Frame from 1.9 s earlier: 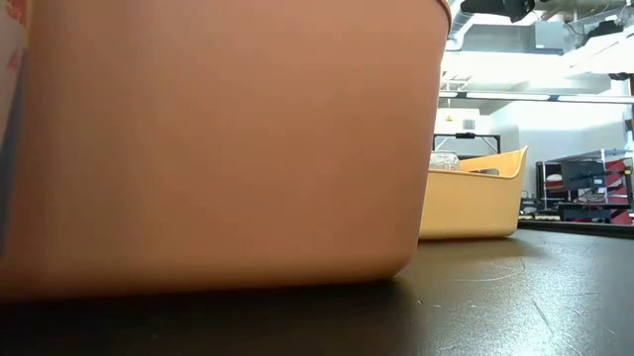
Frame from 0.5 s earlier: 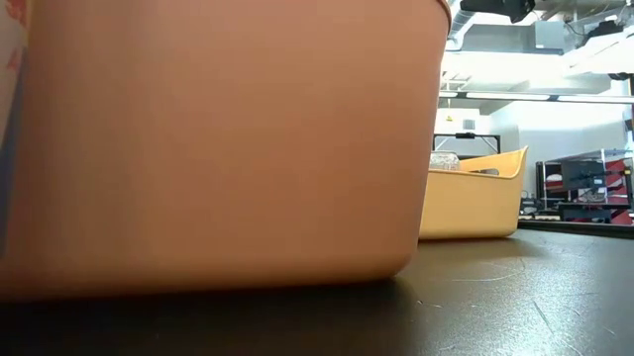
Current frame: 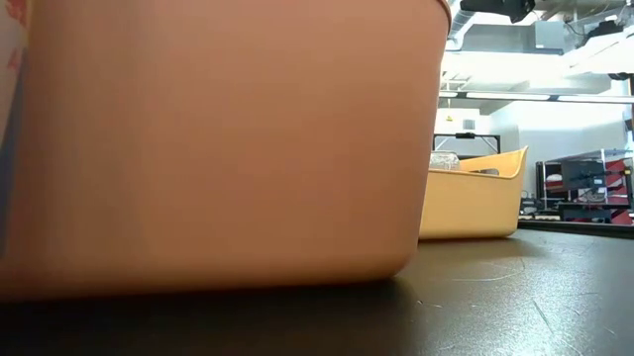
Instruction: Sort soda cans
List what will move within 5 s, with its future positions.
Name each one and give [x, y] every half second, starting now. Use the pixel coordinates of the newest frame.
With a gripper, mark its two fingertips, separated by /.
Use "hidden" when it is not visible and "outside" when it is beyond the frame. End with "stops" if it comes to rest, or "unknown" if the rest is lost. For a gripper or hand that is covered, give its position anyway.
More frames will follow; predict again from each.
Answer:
pink plastic bin: [211, 141] [211, 141] [210, 140] [207, 138] [206, 137] [206, 136] [211, 136] [217, 135] [222, 134] stops

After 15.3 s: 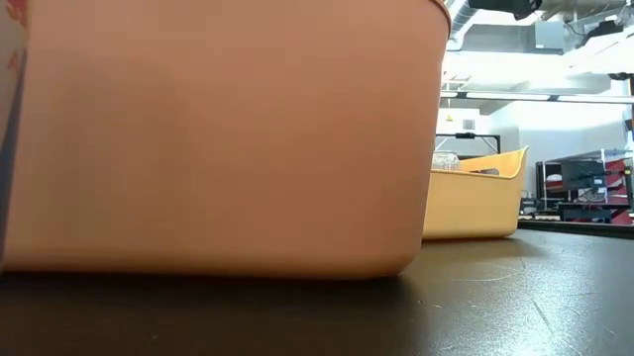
black robot gripper: [353, 125]/[392, 125] [353, 124]/[392, 124] [351, 120]/[390, 120] [351, 120]/[390, 120] [351, 120]/[390, 120] [352, 122]/[391, 122] [352, 122]/[391, 122] [351, 123]/[390, 123] [345, 130]/[385, 130] [342, 133]/[381, 133] outside

